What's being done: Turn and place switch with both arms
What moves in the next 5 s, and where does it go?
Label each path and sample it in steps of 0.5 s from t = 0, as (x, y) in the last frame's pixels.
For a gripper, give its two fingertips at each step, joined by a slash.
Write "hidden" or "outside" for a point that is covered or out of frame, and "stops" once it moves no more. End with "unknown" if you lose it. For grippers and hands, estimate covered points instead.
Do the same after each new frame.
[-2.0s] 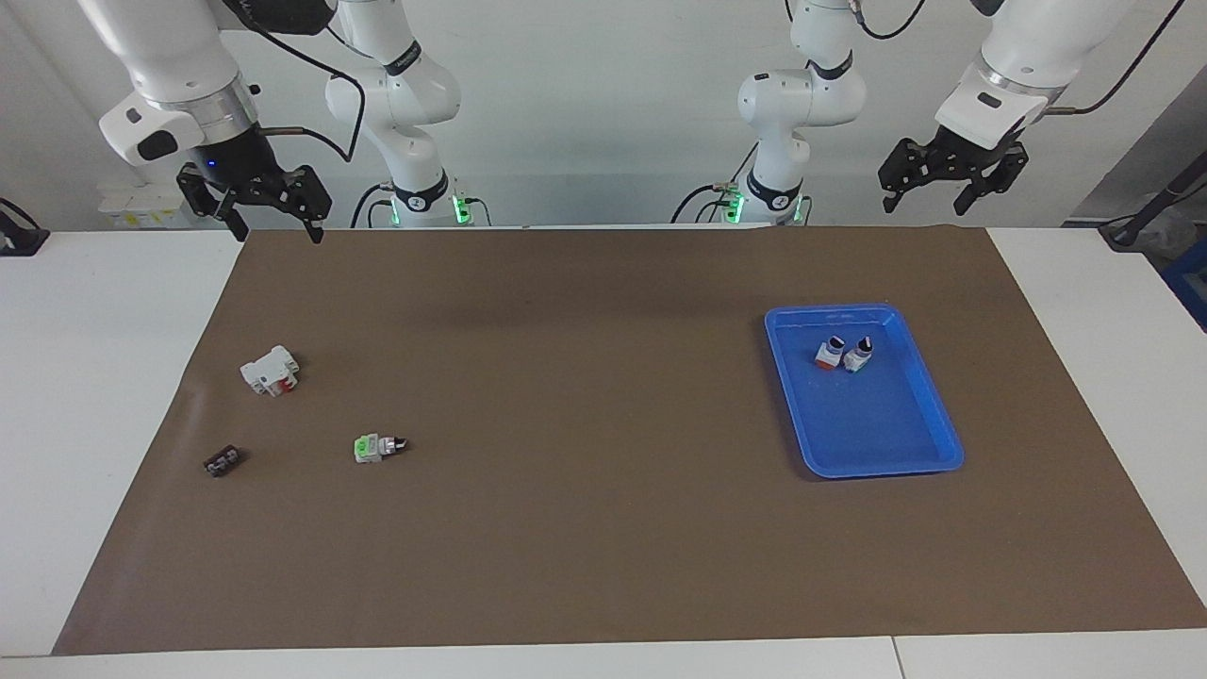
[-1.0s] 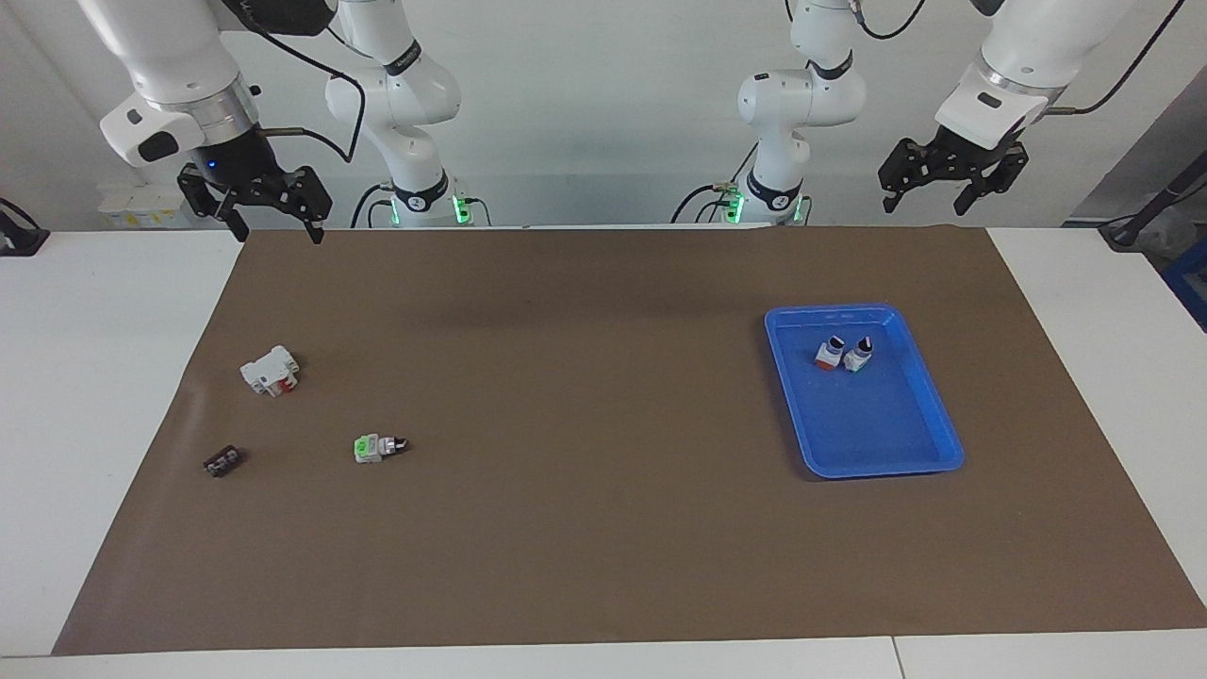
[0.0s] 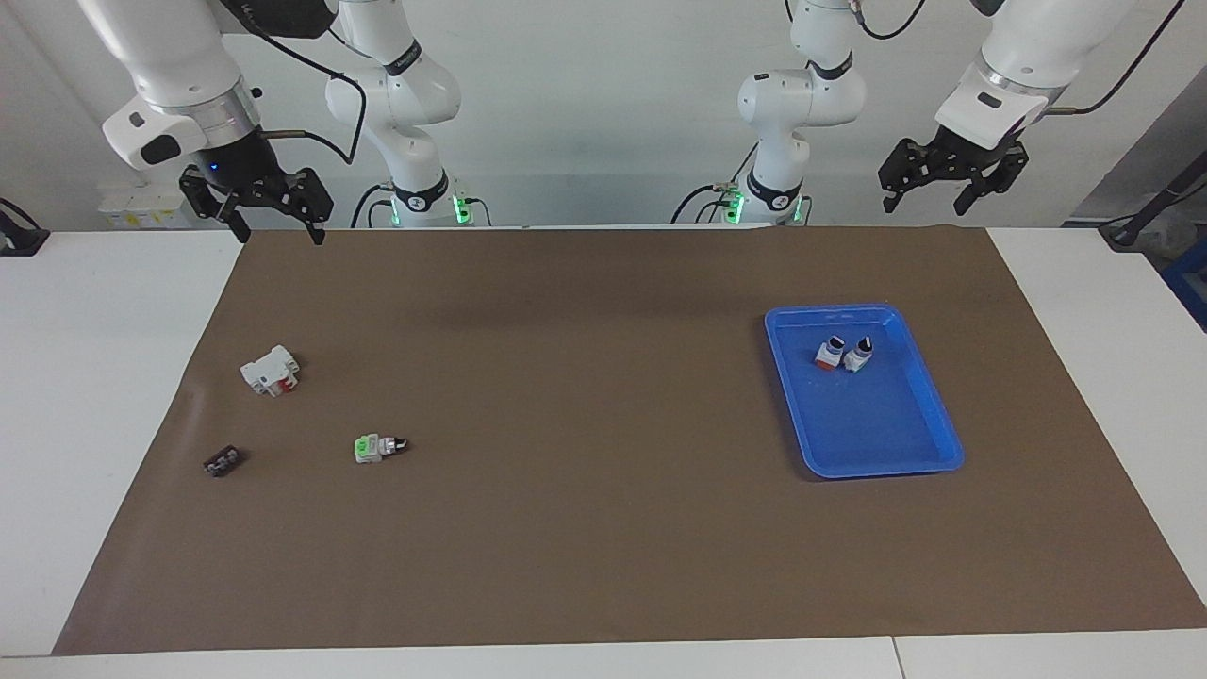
green and grey rotary switch: (379, 447) (379, 447) (379, 447) (379, 447) (379, 447) (379, 447) (379, 447) (379, 447) (387, 443) (438, 402) (505, 372)
robot's right gripper: (248, 238)/(317, 240) (248, 238)/(317, 240) (250, 249)/(319, 251) (298, 339)/(364, 335) (338, 429)/(392, 397) (355, 455)/(374, 406) (360, 470)/(360, 424) (368, 477)/(368, 436) (376, 464)/(375, 444) (441, 416)/(440, 394) (555, 375)/(554, 353)

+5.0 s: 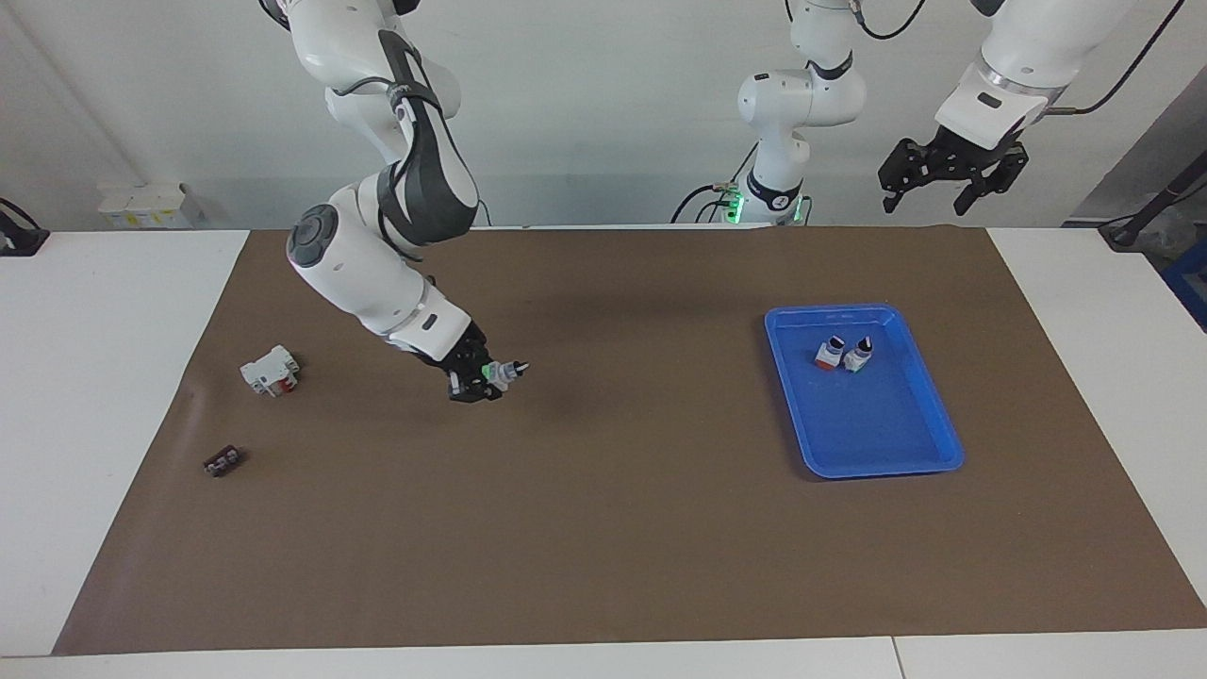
green and grey rotary switch: (502, 373) (594, 333) (631, 311) (658, 292) (666, 285) stops
robot's left gripper: (892, 207)/(959, 208) (892, 207)/(959, 208) (892, 204)/(959, 204) (836, 224)/(893, 241) (767, 223)/(813, 257) (705, 226)/(748, 264) (711, 236)/(763, 274) (702, 246)/(734, 278) (697, 269)/(722, 295) (686, 260)/(704, 282) (681, 257)/(698, 278)
robot's right gripper: (552, 376)/(551, 354) (591, 357)/(589, 335) (624, 336)/(622, 313) (659, 314)/(656, 292) (667, 308)/(664, 286) stops

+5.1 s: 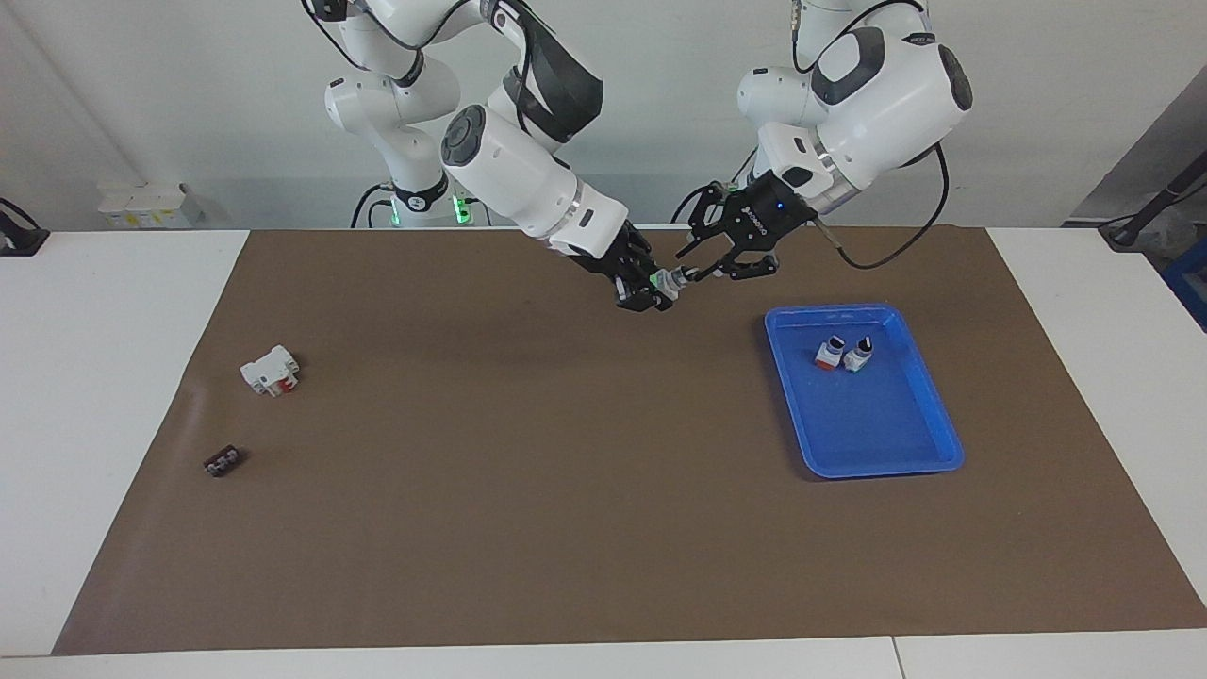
robot's left gripper: (680, 257)/(697, 278) (682, 263)/(694, 278) (687, 268)/(692, 272) (683, 261)/(688, 264) (672, 258)/(676, 259) (672, 258)/(675, 257) (673, 258)/(674, 255) (674, 262)/(673, 257) (676, 262)/(675, 257) (680, 262)/(678, 257) (708, 273)/(706, 268)
robot's right gripper: (667, 306)/(664, 285) (667, 306)/(664, 285) (667, 305)/(664, 283) (666, 299)/(664, 278) (659, 297)/(657, 276) (659, 297)/(657, 275) (660, 296)/(657, 274) (659, 298)/(657, 277) (660, 298)/(658, 277) (663, 297)/(661, 276) (647, 310)/(645, 267)

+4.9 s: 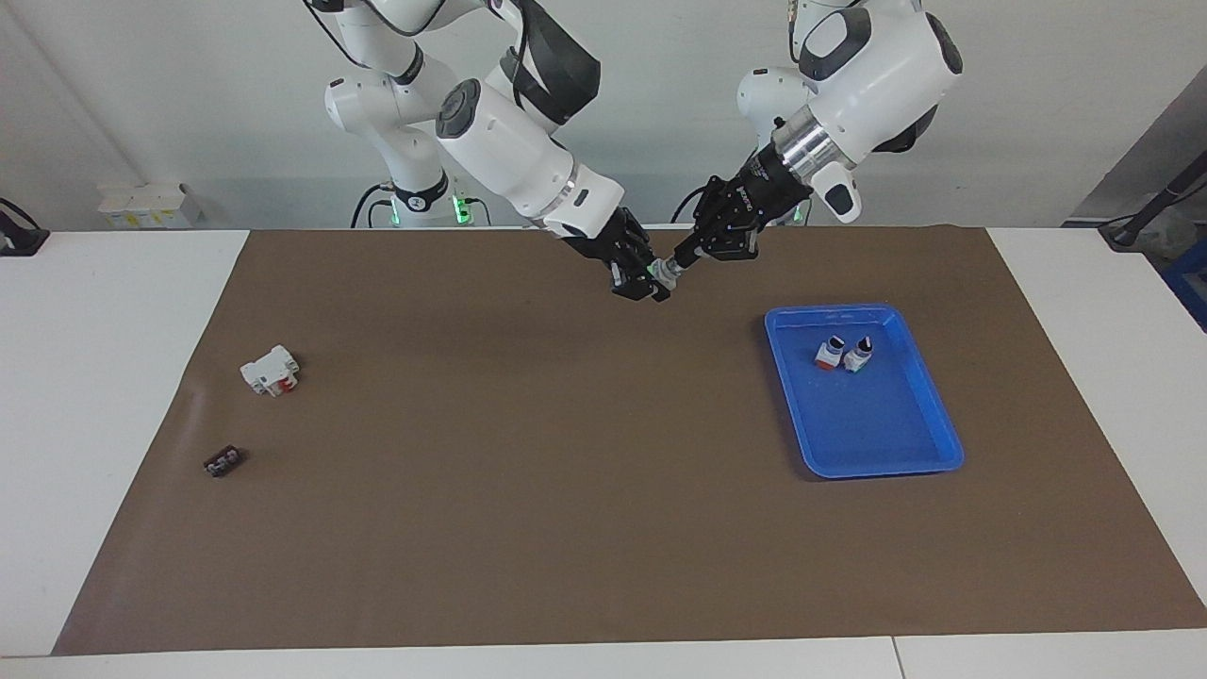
green and grey rotary switch: (666, 270) (711, 300) (763, 328) (810, 357) (822, 368) stops
robot's left gripper: (702, 270)/(700, 265) (724, 284)/(722, 279) (769, 317)/(771, 313) (822, 346)/(825, 344) (829, 355)/(832, 353) (822, 359)/(843, 350) (832, 352)/(878, 348) (894, 299)/(960, 299) (905, 241)/(976, 245) (908, 226)/(978, 229) (901, 221)/(970, 224)
robot's right gripper: (655, 307)/(652, 270) (589, 325)/(597, 276) (472, 378)/(501, 329) (340, 415)/(401, 376) (233, 386)/(314, 357) (194, 291)/(277, 280) (201, 257)/(273, 260) (213, 254)/(285, 257) (245, 252)/(316, 252) stops

